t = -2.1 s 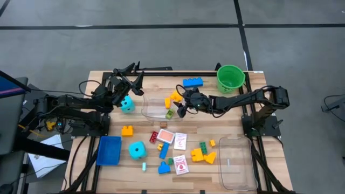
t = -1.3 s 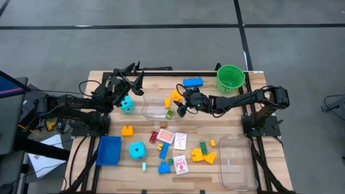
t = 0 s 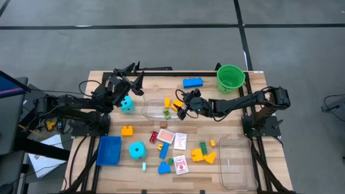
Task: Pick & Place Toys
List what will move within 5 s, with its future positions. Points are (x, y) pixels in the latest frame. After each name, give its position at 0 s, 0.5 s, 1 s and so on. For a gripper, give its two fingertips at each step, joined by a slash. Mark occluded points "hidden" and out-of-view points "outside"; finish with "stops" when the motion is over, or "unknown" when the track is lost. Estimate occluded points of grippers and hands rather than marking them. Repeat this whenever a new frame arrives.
small yellow brick: (212, 143) (212, 143) (212, 143) (212, 143) (212, 143) (212, 143) (212, 143) (212, 143) (213, 143) (213, 144) (203, 127)
robot's right gripper: (173, 105)/(181, 95) (179, 112)/(186, 101) (195, 124)/(202, 118) (202, 127)/(210, 121) (205, 138)/(212, 130) (208, 143)/(216, 135) (209, 145)/(216, 138) (209, 145)/(216, 139) (210, 146)/(217, 140) (211, 144)/(213, 143) (209, 129)/(211, 127)

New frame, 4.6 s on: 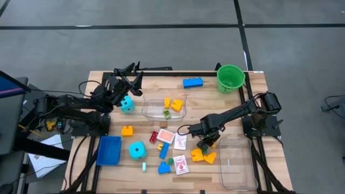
small yellow brick: (213, 144) (200, 122) (186, 108) (177, 107) (176, 107) (176, 107) (175, 111) (175, 116) stops
robot's right gripper: (211, 144)/(213, 142) (207, 122)/(209, 120) (183, 102)/(185, 101) (176, 104)/(177, 102) (176, 103)/(178, 101) (176, 103)/(178, 101) (175, 105)/(179, 100) (178, 107)/(182, 102) (185, 115)/(189, 110) (186, 113)/(190, 108) (198, 114)/(203, 109)

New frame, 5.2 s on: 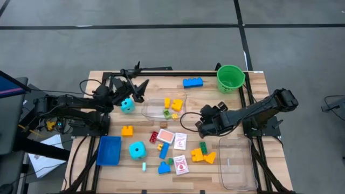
robot's left gripper: (144, 69)/(149, 80) (142, 68)/(154, 78) (131, 84)/(139, 94) (129, 94)/(135, 105) (119, 93)/(127, 102) (120, 95)/(124, 106) (120, 97)/(125, 108) (121, 97)/(126, 107) (121, 97)/(127, 107) (122, 98)/(128, 108) (122, 100)/(128, 109)
robot's right gripper: (203, 113)/(208, 108) (211, 111)/(216, 107) (212, 111)/(216, 108) (213, 111)/(217, 108) stops

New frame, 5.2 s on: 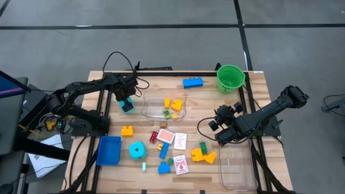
turquoise foam die: (127, 104) (127, 104) (127, 103) (128, 94) (140, 80) (163, 77) (179, 85) (187, 96) (189, 103) (188, 108) (189, 111)
robot's left gripper: (123, 100)/(128, 109) (123, 100)/(128, 109) (123, 98)/(128, 106) (120, 92)/(126, 101) (130, 68)/(138, 76) (160, 76)/(162, 85) (176, 81)/(176, 89) (186, 94)/(181, 101) (188, 96)/(182, 104) (187, 104)/(180, 112) (188, 106)/(180, 115)
robot's right gripper: (215, 109)/(219, 106) (215, 109)/(219, 106) (215, 109)/(219, 106) (215, 109)/(219, 105) (214, 109)/(219, 105) (214, 103)/(218, 99) (213, 101)/(220, 95) (203, 107)/(214, 96) (198, 117)/(205, 104) (191, 121)/(196, 107) (192, 127)/(196, 113)

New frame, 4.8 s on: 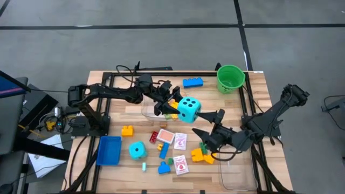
turquoise foam die: (189, 109) (189, 113) (188, 113) (189, 111) (189, 110) (199, 106) (205, 129) (219, 146) (232, 156) (234, 161) (236, 160)
robot's left gripper: (188, 104)/(181, 112) (188, 107)/(180, 116) (188, 108)/(180, 116) (188, 107)/(180, 116) (188, 106)/(180, 115) (185, 87)/(179, 96) (179, 81)/(174, 91) (179, 79)/(175, 89) (179, 75)/(176, 85) (181, 78)/(177, 89) (181, 79)/(177, 90)
robot's right gripper: (192, 129)/(196, 114) (191, 126)/(196, 112) (190, 124)/(193, 110) (189, 121)/(192, 107) (189, 120)/(193, 109) (199, 117)/(205, 106) (207, 139)/(211, 126) (220, 153)/(223, 141) (231, 159)/(236, 148) (233, 165)/(238, 154) (234, 164)/(240, 153)

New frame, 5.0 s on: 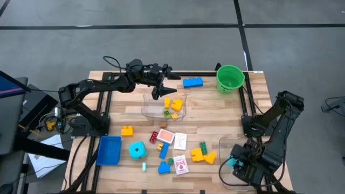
turquoise foam die: (236, 160) (235, 159) (234, 159) (234, 158) (234, 158) (234, 156) (233, 154) (232, 152) stops
robot's left gripper: (181, 79)/(177, 90) (181, 79)/(177, 90) (181, 79)/(177, 91) (181, 80)/(177, 91) (181, 79)/(178, 91) (181, 79)/(178, 91) (181, 79)/(178, 91) (181, 79)/(178, 91) (181, 80)/(177, 92) (165, 93)/(163, 105) (144, 114)/(144, 130)
robot's right gripper: (234, 164)/(240, 153) (236, 164)/(243, 151) (234, 162)/(240, 149) (234, 172)/(238, 160) (239, 171)/(239, 169) (237, 172)/(238, 170) (235, 165)/(236, 163) (232, 163)/(233, 161) (227, 156)/(227, 152) (223, 146)/(226, 132) (221, 138)/(226, 121)

